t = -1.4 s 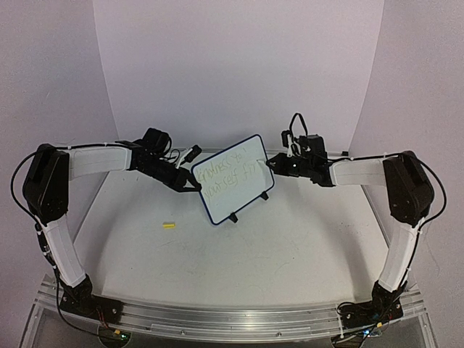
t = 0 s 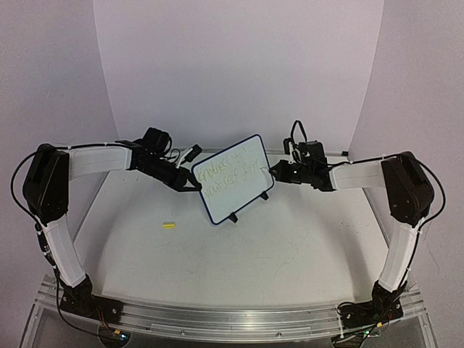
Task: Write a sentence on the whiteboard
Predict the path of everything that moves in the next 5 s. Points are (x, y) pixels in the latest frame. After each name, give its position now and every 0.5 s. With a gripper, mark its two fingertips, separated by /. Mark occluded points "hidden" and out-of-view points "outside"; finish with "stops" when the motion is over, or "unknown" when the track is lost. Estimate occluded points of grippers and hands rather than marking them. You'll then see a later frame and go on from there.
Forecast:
white marker pen: (273, 171) (273, 169) (274, 167) (273, 166) (271, 166) (272, 167) (273, 165) (273, 161) (271, 164) (273, 168) (276, 170)
right gripper: (269, 172)/(270, 169) (270, 170)/(270, 167) (270, 168)/(271, 165) (270, 167)/(271, 164) (268, 167)/(269, 164) (269, 167)/(269, 164) (270, 166)/(271, 163) (269, 161)/(270, 158) (268, 165)/(269, 162) (270, 169)/(270, 166) (273, 171)/(273, 168)

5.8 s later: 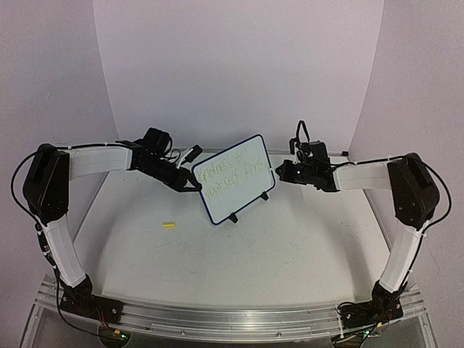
white marker pen: (278, 172) (277, 173) (281, 170) (293, 164) (298, 171) (303, 167) (312, 172) (313, 181) (313, 187) stops
yellow marker cap: (169, 225) (169, 225) (169, 225) (169, 225) (169, 225) (169, 225) (169, 225) (169, 225) (167, 227) (161, 234) (160, 234)
left gripper: (201, 189)/(200, 186) (201, 189)/(200, 186) (201, 189)/(200, 186) (201, 189)/(200, 185) (198, 187)/(198, 183) (181, 176)/(182, 172) (162, 205)/(163, 202) (174, 213)/(175, 209) (182, 220)/(183, 217) (181, 229)/(182, 225) (179, 232)/(181, 228)
right gripper: (275, 172)/(276, 169) (273, 173)/(274, 170) (277, 170)/(278, 167) (289, 164)/(290, 161) (292, 171)/(293, 168) (298, 167)/(298, 164) (307, 171)/(307, 168) (307, 180)/(308, 177) (307, 187)/(308, 184) stops

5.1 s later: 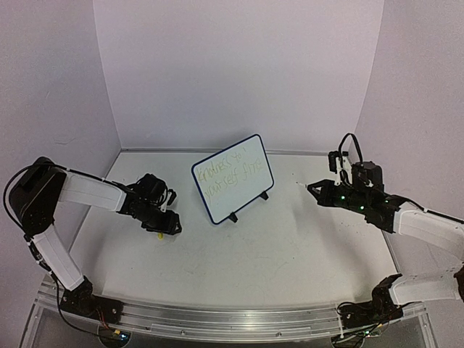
white marker pen: (312, 188) (312, 188) (312, 188) (312, 188) (312, 188) (311, 188) (311, 188) (306, 173) (284, 179) (263, 206) (259, 210)
yellow marker cap: (160, 233) (158, 235) (154, 238) (154, 242) (155, 244) (155, 244) (154, 240) (169, 203) (206, 211) (222, 223) (224, 225)
left gripper: (179, 233)/(181, 228) (174, 234)/(176, 229) (167, 237)/(170, 233) (165, 241)/(169, 237) (161, 244)/(164, 241) (156, 245)/(159, 241) (153, 242)/(156, 239) (168, 209)/(169, 206) (203, 216)/(204, 212) (219, 226)/(219, 223) (220, 229)/(221, 226)
right gripper: (307, 189)/(307, 186) (307, 189)/(307, 186) (307, 189)/(307, 186) (306, 189)/(307, 186) (306, 189)/(307, 186) (306, 189)/(306, 186) (305, 189)/(306, 186) (301, 173)/(302, 169) (280, 180)/(281, 177) (260, 206)/(260, 203) (256, 211)/(256, 207)

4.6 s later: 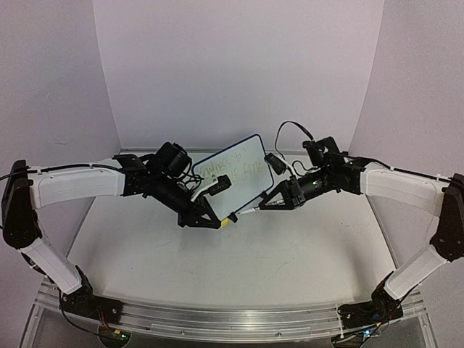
white marker pen: (262, 207) (259, 210) (256, 213) (253, 215) (250, 219) (247, 223) (248, 227) (249, 230) (250, 227) (254, 208) (254, 194)
yellow marker cap: (223, 223) (224, 225) (225, 228) (225, 229) (225, 231) (225, 234) (228, 238) (231, 241) (228, 238) (233, 214) (231, 196)
left gripper: (220, 227)/(220, 224) (220, 229)/(221, 226) (221, 231)/(222, 228) (221, 233)/(223, 230) (221, 235)/(223, 232) (221, 237)/(223, 234) (224, 241)/(225, 238) (229, 242)/(231, 239) (238, 233)/(240, 229) (224, 221)/(225, 216) (225, 216)/(225, 212)
right gripper: (259, 208)/(259, 204) (256, 211)/(256, 207) (253, 214)/(252, 210) (251, 217)/(250, 213) (247, 220)/(247, 216) (243, 224)/(242, 220) (242, 230)/(242, 226) (244, 233)/(243, 229) (245, 230)/(243, 226) (249, 210)/(249, 207) (249, 195)/(249, 191)

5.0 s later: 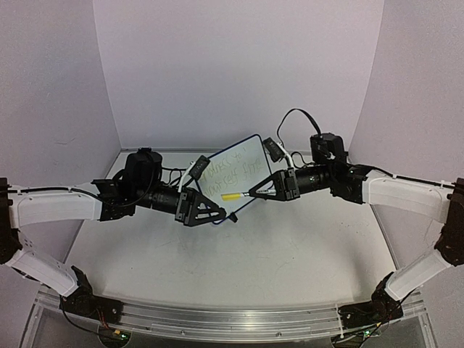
white marker pen: (254, 194) (252, 196) (249, 200) (249, 201) (244, 200) (241, 202) (232, 206) (188, 216) (161, 215) (157, 210) (157, 210)
yellow marker cap: (231, 196) (229, 199) (228, 204) (228, 206) (223, 205) (222, 207) (213, 212) (174, 223) (152, 223) stops
left gripper: (225, 216)/(225, 212) (226, 214)/(226, 210) (227, 208)/(227, 204) (227, 208)/(226, 204) (223, 207)/(223, 204) (221, 210)/(221, 207) (213, 216)/(213, 212) (175, 226)/(175, 223) (154, 223)/(156, 219) (152, 217)/(158, 209) (129, 202)/(131, 194)
right gripper: (249, 195)/(249, 191) (247, 197)/(246, 194) (244, 202)/(244, 198) (244, 202)/(244, 199) (239, 201)/(238, 198) (236, 202)/(235, 198) (244, 195)/(242, 190) (291, 182)/(289, 175) (319, 190)/(315, 178) (322, 194)/(318, 181) (333, 195)/(331, 182)

